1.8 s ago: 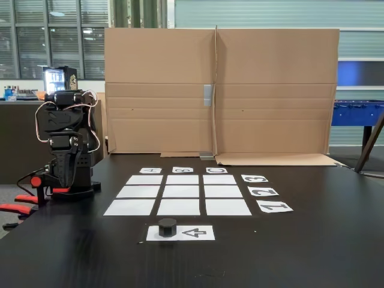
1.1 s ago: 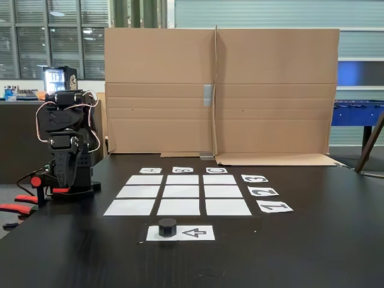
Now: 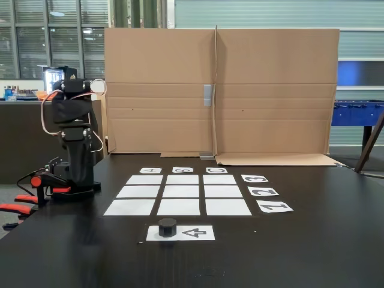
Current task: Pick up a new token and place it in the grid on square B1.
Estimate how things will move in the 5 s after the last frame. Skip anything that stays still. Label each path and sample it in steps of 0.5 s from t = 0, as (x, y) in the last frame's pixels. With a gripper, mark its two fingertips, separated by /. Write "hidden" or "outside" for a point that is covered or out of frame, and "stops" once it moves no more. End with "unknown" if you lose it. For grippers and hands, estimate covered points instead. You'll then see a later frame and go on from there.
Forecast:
black octagonal token: (167, 227) (167, 227) (167, 227) (167, 227) (167, 227) (167, 227) (167, 227) (166, 227) (165, 226) (166, 225) (161, 209)
black robot gripper: (79, 182)/(79, 184) (106, 185)/(108, 187) (136, 192)/(146, 193) (153, 203)/(167, 206) (157, 214)/(172, 219) (159, 221)/(173, 226) (160, 225)/(173, 230) (160, 225)/(172, 230) (160, 226)/(171, 231) (161, 225)/(172, 230) (158, 210)/(167, 214)

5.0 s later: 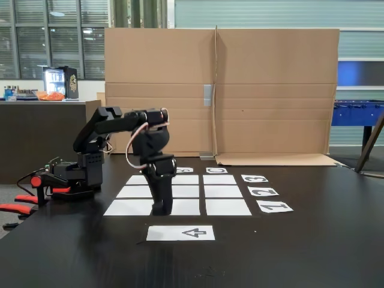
black octagonal token: (161, 209) (154, 181) (158, 179) (163, 178) (165, 184) (166, 197) (170, 199) (174, 201) (176, 202) stops
black robot gripper: (158, 210)/(167, 214) (151, 181)/(160, 185) (155, 180)/(164, 183) (159, 179)/(169, 181) (161, 187)/(171, 188) (162, 201)/(172, 202) (166, 202)/(177, 204) (170, 204)/(181, 206) (172, 205)/(183, 207) (172, 205)/(187, 209) (171, 196)/(191, 201)

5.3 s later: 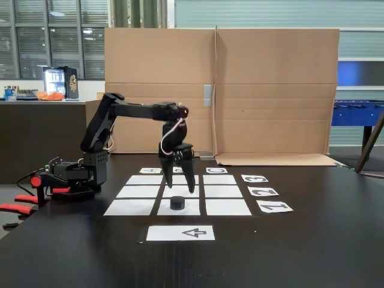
black robot gripper: (170, 188)/(192, 193) (165, 157)/(185, 154) (150, 131)/(164, 121) (120, 120)/(125, 109) (86, 124)/(86, 118) (79, 134)/(79, 132) (79, 136)/(79, 134) (79, 137)/(78, 136) (79, 138)/(78, 136) (79, 139)/(78, 138) (79, 141)/(78, 140)

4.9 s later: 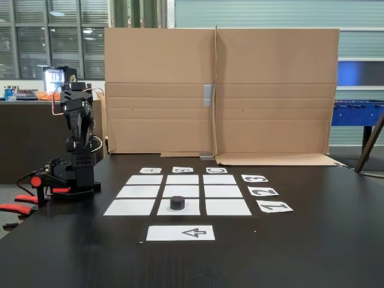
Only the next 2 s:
black robot gripper: (79, 139)/(78, 138) (79, 150)/(77, 150) (75, 162)/(72, 162) (70, 174)/(67, 174) (67, 182)/(64, 181)

